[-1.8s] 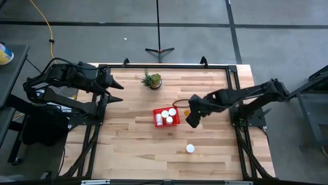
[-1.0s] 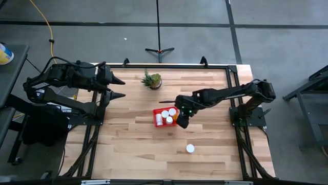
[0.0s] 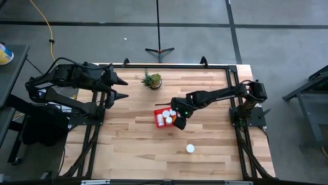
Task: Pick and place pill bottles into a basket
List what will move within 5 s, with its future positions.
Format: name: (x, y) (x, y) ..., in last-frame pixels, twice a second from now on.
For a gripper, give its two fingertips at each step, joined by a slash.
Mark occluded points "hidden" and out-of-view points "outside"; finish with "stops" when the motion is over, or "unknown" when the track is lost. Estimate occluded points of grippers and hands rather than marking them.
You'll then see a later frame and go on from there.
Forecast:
robot's left gripper: (127, 84)/(128, 96) (127, 84)/(128, 96) (127, 84)/(128, 96) (127, 84)/(128, 97) (127, 84)/(127, 97) (126, 86)/(126, 99) (125, 88)/(124, 101) (124, 90)/(122, 102) stops
robot's right gripper: (177, 123)/(180, 117) (175, 122)/(178, 116) (174, 122)/(178, 114) (179, 117)/(182, 108) (190, 130)/(192, 120) (190, 146)/(193, 136) (186, 154)/(192, 145) (185, 152)/(192, 144) (187, 154)/(194, 146) stops

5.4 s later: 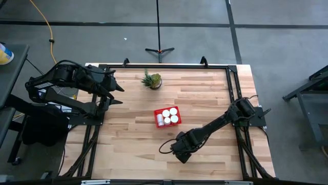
robot's right gripper: (187, 153)/(192, 148) (186, 154)/(191, 148) (182, 148)/(186, 142) (172, 129)/(176, 122) (163, 116)/(167, 110) (157, 115)/(161, 109) (157, 120)/(160, 114) (159, 121)/(162, 115) (158, 122)/(163, 114) (157, 121)/(161, 112) (152, 108)/(156, 98)

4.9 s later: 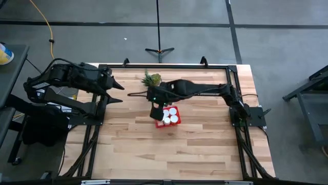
robot's left gripper: (124, 89)/(122, 102) (106, 78)/(106, 91) (92, 74)/(92, 85) (81, 70)/(80, 80) (84, 70)/(85, 81) (81, 73)/(79, 87) (88, 78)/(86, 91) (95, 83)/(92, 96) (100, 84)/(97, 97) (106, 87)/(103, 99) (114, 90)/(112, 102)
robot's right gripper: (153, 110)/(156, 100) (160, 105)/(163, 94) (174, 93)/(177, 81) (202, 83)/(206, 71) (217, 66)/(227, 55) (218, 90)/(217, 78) (217, 92)/(215, 83) (212, 92)/(211, 83) (214, 96)/(211, 88) stops

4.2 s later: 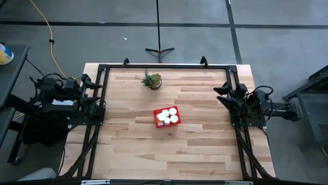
robot's left gripper: (103, 86)/(100, 98) (107, 87)/(105, 99) (118, 92)/(115, 104) (123, 95)/(121, 106) (128, 99)/(126, 109) (127, 101)/(124, 113) (128, 104)/(124, 116) (129, 107)/(126, 118) stops
robot's right gripper: (217, 96)/(213, 89) (216, 97)/(213, 90) (215, 98)/(212, 91) (214, 102)/(211, 94) (211, 100)/(208, 96) (215, 108)/(211, 98) (215, 111)/(212, 99) (212, 113)/(209, 102) (209, 115)/(206, 104) stops

